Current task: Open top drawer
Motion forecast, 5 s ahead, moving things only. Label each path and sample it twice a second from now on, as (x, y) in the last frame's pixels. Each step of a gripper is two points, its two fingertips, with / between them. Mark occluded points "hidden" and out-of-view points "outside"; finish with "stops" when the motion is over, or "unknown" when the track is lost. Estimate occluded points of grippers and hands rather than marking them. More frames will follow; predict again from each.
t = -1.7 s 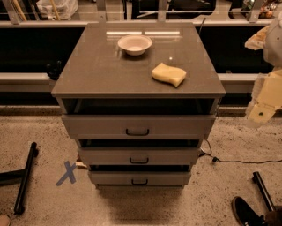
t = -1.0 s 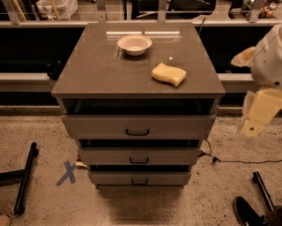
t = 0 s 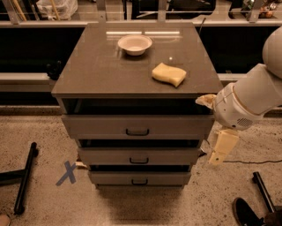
robot gripper with yellow fingers: (196, 101)/(213, 164) (197, 106)/(212, 164) (197, 111)/(210, 165) (194, 110)/(203, 159) (191, 111)/(197, 154) (189, 112)/(192, 146) (190, 113)/(189, 135) (190, 115)/(190, 132) (190, 116)/(190, 133) (190, 117)/(190, 134) (190, 118)/(190, 136)

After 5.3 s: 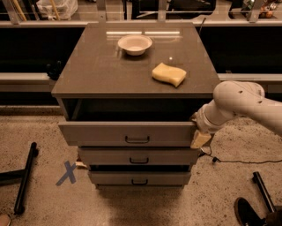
gray drawer with black handle: (138, 124) (138, 124) (138, 124) (138, 125) (138, 129) (138, 131) (138, 132) (138, 135) stops
robot gripper with yellow fingers: (190, 119)/(193, 147) (191, 111)/(197, 157) (189, 113)/(196, 158) (187, 120)/(194, 157) (188, 128)/(192, 154) (188, 135)/(191, 152) (189, 137)/(191, 154) (190, 142)/(193, 160) (190, 142)/(193, 160) (190, 133)/(198, 169) (187, 128)/(201, 180)

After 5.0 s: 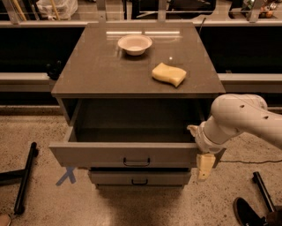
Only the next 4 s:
gray drawer with black handle: (138, 135) (138, 136) (137, 140) (137, 141) stops
robot gripper with yellow fingers: (187, 128)/(201, 180) (183, 140)/(195, 177) (182, 150)/(186, 168) (183, 153)/(187, 171) (184, 155)/(188, 173) (184, 152)/(191, 176) (185, 143)/(200, 183) (199, 131)/(216, 181) (214, 119)/(231, 180)

